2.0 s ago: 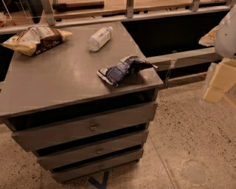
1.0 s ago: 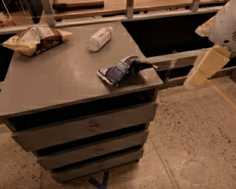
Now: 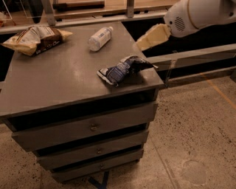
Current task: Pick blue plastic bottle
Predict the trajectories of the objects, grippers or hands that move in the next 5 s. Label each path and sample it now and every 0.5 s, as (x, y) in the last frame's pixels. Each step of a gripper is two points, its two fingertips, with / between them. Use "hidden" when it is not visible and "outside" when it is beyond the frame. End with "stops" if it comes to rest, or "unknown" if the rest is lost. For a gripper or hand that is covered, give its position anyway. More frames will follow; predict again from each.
robot gripper with yellow fingers: (136, 49)/(135, 46) (115, 45)/(115, 42) (107, 44)/(108, 40) (106, 44)/(106, 40) (93, 47)/(94, 44) (91, 49)/(93, 45) (90, 49)/(92, 45) (85, 45)/(89, 41) (78, 43)/(88, 38) (73, 45)/(104, 34) (79, 42)/(110, 32)

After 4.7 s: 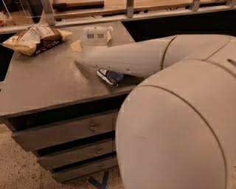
clear plastic bottle with blue label: (100, 39) (100, 39) (100, 39) (100, 39) (100, 39) (100, 39) (101, 38) (100, 37) (102, 35) (110, 24) (118, 12)
robot gripper with yellow fingers: (72, 45)/(109, 32) (83, 40)/(111, 32) (94, 34)/(112, 32) (101, 30)/(114, 33) (100, 31)/(115, 34) (98, 33)/(113, 36) (97, 34)/(106, 38) (97, 32)/(106, 36) (98, 31)/(108, 34) (103, 21)/(115, 20) (107, 11)/(122, 7)

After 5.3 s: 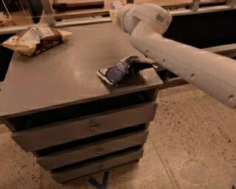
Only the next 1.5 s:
clear plastic bottle with blue label: (120, 10) (102, 25) (97, 33) (97, 34)
robot gripper with yellow fingers: (111, 12)/(126, 7) (95, 30)/(110, 19) (93, 38)/(107, 27) (95, 39)/(109, 29)

